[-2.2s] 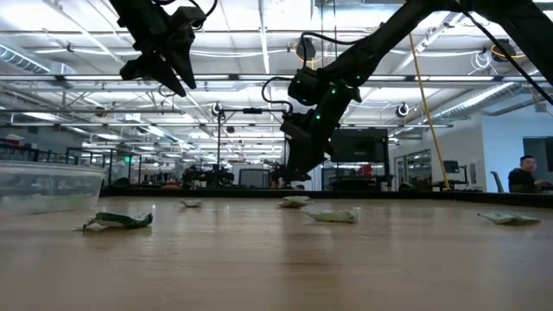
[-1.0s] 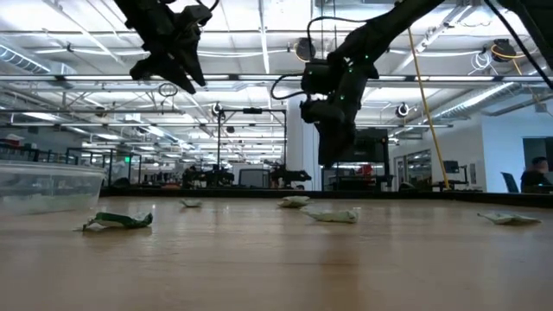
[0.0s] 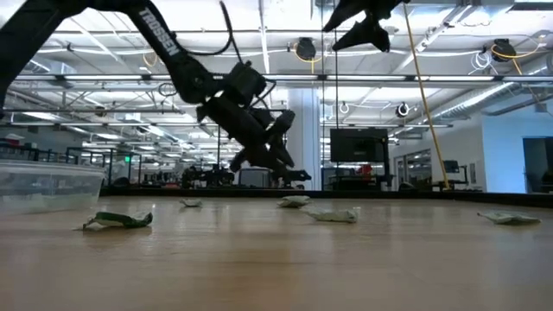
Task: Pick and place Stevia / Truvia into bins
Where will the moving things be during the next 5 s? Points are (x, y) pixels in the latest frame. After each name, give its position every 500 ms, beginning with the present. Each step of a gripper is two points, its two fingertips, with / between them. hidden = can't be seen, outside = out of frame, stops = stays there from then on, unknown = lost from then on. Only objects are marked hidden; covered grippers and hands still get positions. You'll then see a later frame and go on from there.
pale green sweetener packet: (296, 199) (296, 199) (296, 199) (296, 199) (296, 199) (296, 199) (296, 199) (298, 199) (301, 201) (334, 203) (340, 203)
robot's left gripper: (287, 171)/(293, 167) (275, 162)/(281, 160) (253, 98)/(259, 91) (232, 40)/(239, 32) (226, 27)/(233, 19) (225, 28)/(233, 20) (225, 29)/(233, 21) (225, 29)/(233, 21) (225, 30)/(232, 22) (225, 29)/(233, 21) (231, 20)/(238, 9)
robot's right gripper: (325, 33)/(333, 50) (329, 57)/(339, 74) (342, 114)/(353, 121) (300, 141)/(305, 144) (305, 175)/(305, 175) (297, 170)/(297, 170) (295, 186)/(295, 186) (304, 206)/(304, 206) (320, 210)/(320, 210) (312, 140)/(313, 141) (344, 176)/(353, 180)

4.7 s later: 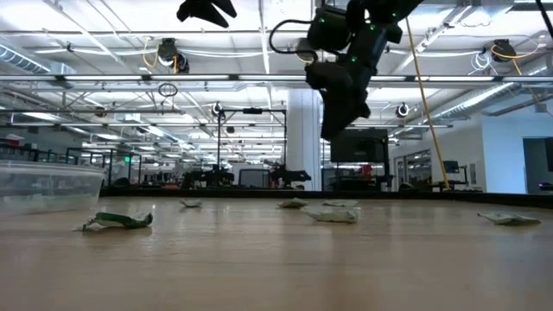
pale green sweetener packet: (340, 203) (340, 203) (330, 203) (319, 204) (319, 204) (316, 203) (308, 195) (284, 161) (282, 153) (280, 147) (279, 145)
robot's left gripper: (227, 26)/(235, 17) (233, 18)/(240, 7) (233, 17)/(240, 6) (228, 28)/(235, 17) (239, 97)/(247, 84) (248, 102)/(257, 89) (249, 114)/(258, 101) (272, 139)/(281, 121) (270, 154)/(281, 138) (277, 155)/(286, 139) (284, 145)/(285, 141)
robot's right gripper: (326, 138)/(330, 141) (349, 193)/(359, 195) (351, 202)/(360, 205) (329, 188)/(329, 188) (326, 186)/(328, 188) (335, 209)/(339, 210) (321, 190)/(321, 191) (303, 164)/(303, 164) (296, 155)/(296, 155) (295, 153)/(295, 153) (294, 150)/(294, 151)

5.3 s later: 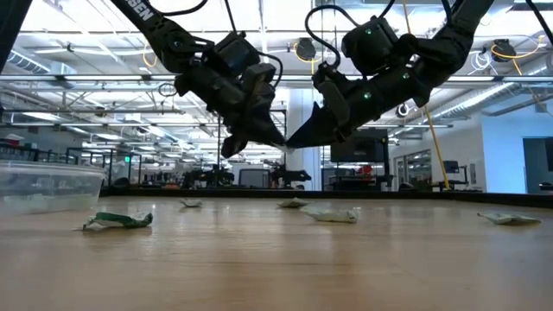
pale green sweetener packet: (280, 145) (164, 131) (39, 147) (16, 189) (17, 199) stops
pale green sweetener packet: (510, 219) (510, 219) (510, 219) (510, 219) (510, 219) (510, 219) (509, 219) (506, 219) (502, 220) (495, 219) (481, 215)
robot's left gripper: (283, 145)/(283, 145) (173, 144)/(173, 143) (35, 136)/(35, 136) outside (49, 135)/(50, 129) (178, 119)/(181, 113) (187, 120)/(191, 115) (188, 122)/(192, 116) (188, 123)/(192, 118) (189, 123)/(193, 118) (193, 122)/(197, 117)
robot's right gripper: (289, 144)/(291, 146) (289, 144)/(293, 149) (289, 145)/(294, 150) (290, 145)/(294, 150) (283, 106)/(286, 113) (403, 144)/(398, 153) (518, 190)/(495, 194) (533, 218)/(509, 220) (514, 231)/(513, 231) (465, 191)/(465, 191) (469, 193)/(469, 193)

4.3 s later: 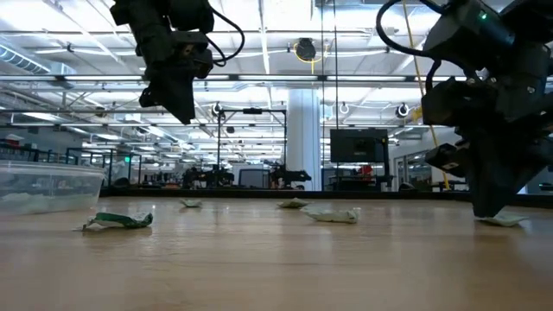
pale green sweetener packet: (501, 220) (487, 217) (473, 213) (430, 199) (361, 175) (358, 176) (341, 156) (323, 130) (321, 127) (300, 126) (195, 121)
robot's left gripper: (188, 123)/(192, 119) (193, 122)/(197, 117) (214, 117)/(219, 110) (251, 134)/(255, 125) (300, 147)/(303, 137) (308, 156)/(310, 142) (314, 154)/(312, 137) (326, 145)/(326, 127) (331, 132)/(330, 126) (318, 137)/(318, 136) (202, 119)/(202, 118)
robot's right gripper: (486, 217)/(486, 217) (470, 193)/(470, 193) (468, 192)/(468, 192) (428, 180)/(428, 180) (372, 156)/(372, 156) (370, 157)/(370, 157) (357, 143)/(357, 143) (339, 119)/(339, 119) (336, 116)/(336, 116) (333, 111)/(333, 117) (331, 110)/(332, 118)

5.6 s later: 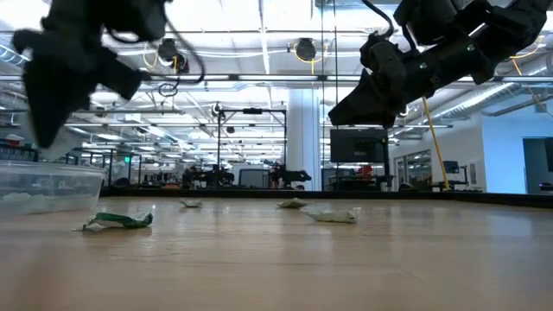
pale green sweetener packet: (48, 138) (22, 172) (23, 187) (23, 199) stops
pale green sweetener packet: (331, 216) (331, 216) (331, 216) (331, 216) (332, 216) (336, 217) (341, 217) (331, 213) (304, 181) (277, 150) (256, 126)
robot's left gripper: (46, 146)/(46, 146) (20, 175)/(13, 171) (121, 135)/(118, 130) (142, 133)/(142, 128) (153, 133)/(154, 128) (152, 133)/(153, 128) (153, 133)/(153, 128) (156, 133)/(156, 130) (158, 126)/(161, 120) (243, 106)/(249, 94) (246, 123)/(253, 112)
robot's right gripper: (330, 116)/(332, 122) (332, 109)/(332, 117) (319, 80)/(315, 93) (340, 173)/(334, 183) (303, 206)/(298, 211) (319, 205)/(310, 212) (345, 231)/(334, 234) (354, 249)/(354, 249) (282, 165)/(282, 165) (256, 117)/(256, 117) (254, 111)/(254, 111)

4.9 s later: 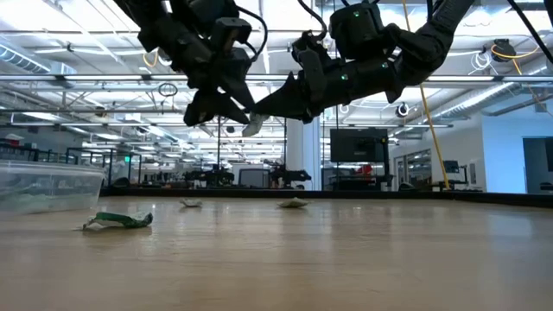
pale green sweetener packet: (255, 124) (260, 135) (250, 113) (239, 119) (228, 125) (142, 136) (59, 147) (67, 179) (72, 193) stops
robot's left gripper: (247, 122)/(253, 110) (242, 125)/(248, 113) (253, 118)/(259, 107) (254, 117)/(259, 107) (253, 117)/(253, 117) (115, 136)/(115, 136) (55, 160)/(57, 158) (69, 172)/(73, 169) (88, 167)/(93, 164) stops
robot's right gripper: (254, 110)/(254, 110) (259, 123)/(259, 123) (252, 102)/(252, 102) (253, 103)/(253, 103) (253, 99)/(253, 101) (253, 102)/(256, 107) (263, 123)/(265, 127) (278, 161)/(281, 165) (289, 183)/(288, 186) (299, 195)/(296, 194) (299, 201)/(296, 196)

